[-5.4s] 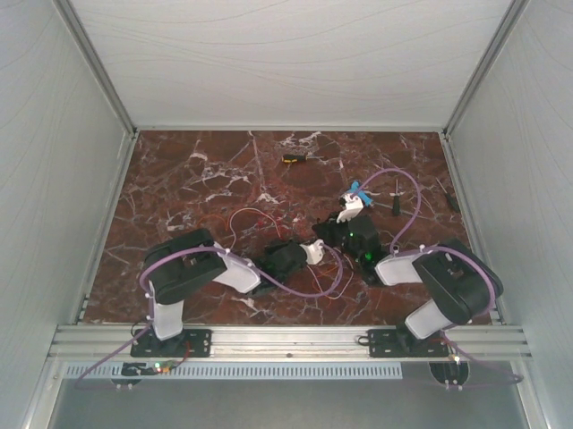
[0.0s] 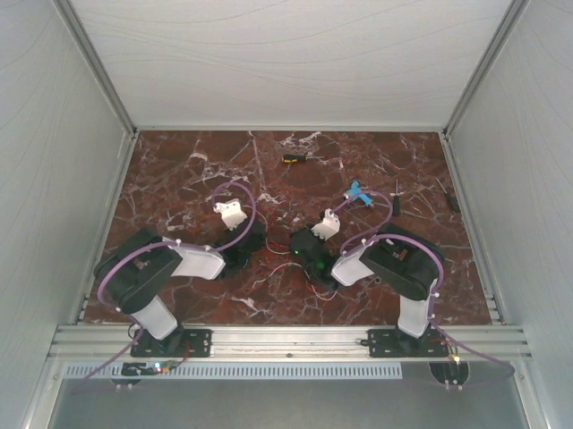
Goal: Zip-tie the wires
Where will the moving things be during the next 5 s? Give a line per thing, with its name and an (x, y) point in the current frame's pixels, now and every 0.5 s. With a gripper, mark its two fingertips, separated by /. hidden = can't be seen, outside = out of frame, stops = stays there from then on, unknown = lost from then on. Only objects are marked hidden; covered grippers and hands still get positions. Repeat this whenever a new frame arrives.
robot's left gripper: (257, 234)/(257, 234) (260, 236)/(261, 236) (264, 239)/(264, 239) (264, 238)/(264, 238) (262, 236)/(263, 237) (262, 233)/(264, 234) (269, 233)/(269, 233) (273, 241)/(273, 241) stops

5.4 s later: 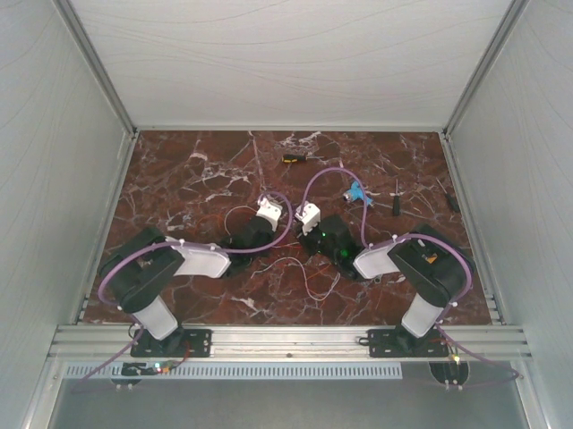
robot's left gripper: (264, 236)/(269, 238) (259, 230)/(270, 235) (259, 225)/(263, 226) (271, 229)/(271, 229) (285, 226)/(286, 226) (291, 218)/(291, 219) (291, 222)/(292, 223) (293, 223)/(294, 224) (294, 224)/(295, 226) (297, 223)/(298, 224) (299, 224)/(299, 225)
robot's right gripper: (296, 235)/(297, 235) (296, 233)/(297, 232) (298, 233)/(299, 232) (297, 230)/(298, 230) (296, 217)/(297, 217) (289, 211)/(290, 211) (290, 210)/(292, 209) (291, 209)/(292, 209) (290, 213)/(291, 212) stops

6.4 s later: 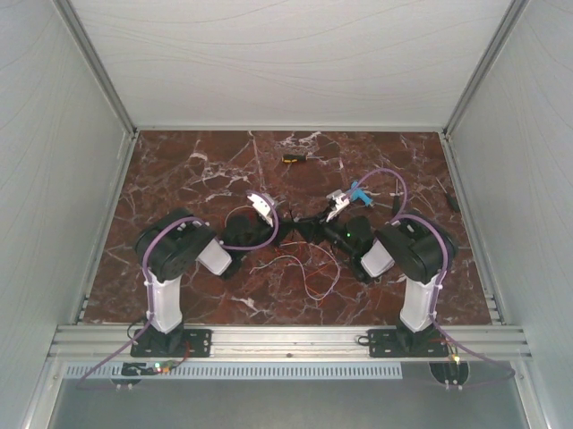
robot's left gripper: (296, 223)/(297, 224) (297, 224)/(297, 224) (298, 225)/(298, 226) (297, 226)/(298, 227) (296, 228)/(297, 229) (274, 218)/(296, 229) (237, 201)/(267, 202) (214, 254)/(236, 238) (226, 272)/(238, 257) (237, 257)/(242, 249) (243, 252)/(248, 245)
robot's right gripper: (294, 223)/(299, 219) (293, 220)/(297, 216) (291, 216)/(295, 213) (290, 219)/(291, 219) (291, 221)/(292, 221) (295, 222)/(296, 221) (298, 228)/(299, 228) (300, 229)/(301, 229) (302, 237)/(303, 237) stops

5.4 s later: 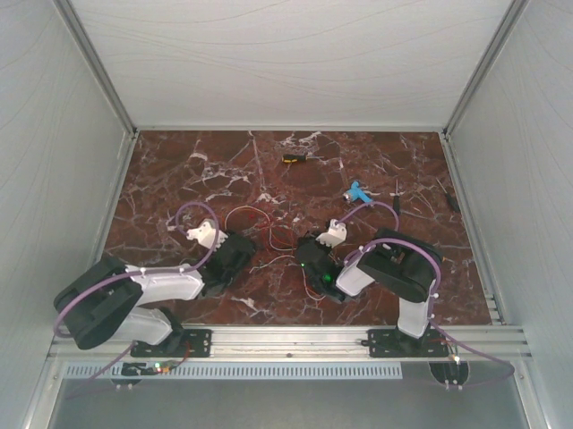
robot's left gripper: (248, 247)/(253, 241) (256, 237)/(257, 236) (259, 237)/(261, 236) (262, 235)/(262, 235) (265, 224)/(266, 224) (265, 232)/(265, 232) (272, 241)/(272, 241) (270, 246)/(270, 247) (247, 220)/(274, 236) (223, 204)/(254, 199) (219, 262)/(235, 249)
robot's right gripper: (300, 239)/(301, 239) (297, 239)/(298, 239) (297, 239)/(298, 239) (297, 239)/(298, 239) (287, 229)/(288, 228) (280, 225)/(281, 224) (276, 237)/(277, 236) (278, 234)/(279, 233) (285, 233)/(286, 232) (303, 233)/(304, 233) (297, 238)/(298, 238)

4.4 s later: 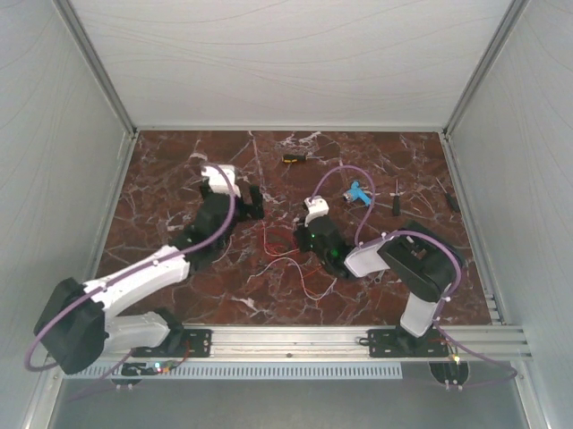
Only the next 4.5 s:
robot's left gripper: (230, 194)/(261, 195) (218, 249)/(239, 237) (228, 269)/(237, 258) (240, 255)/(245, 250) (245, 249)/(248, 245) (250, 243)/(250, 243) (253, 240)/(253, 240) (256, 238)/(256, 238) (259, 244)/(259, 244) (264, 249)/(264, 249)
robot's right gripper: (296, 232)/(297, 232) (301, 237)/(302, 238) (294, 238)/(294, 238) (294, 238)/(295, 239) (292, 237)/(293, 238) (292, 237)/(293, 238) (292, 237)/(293, 237) (279, 236)/(280, 236) stops

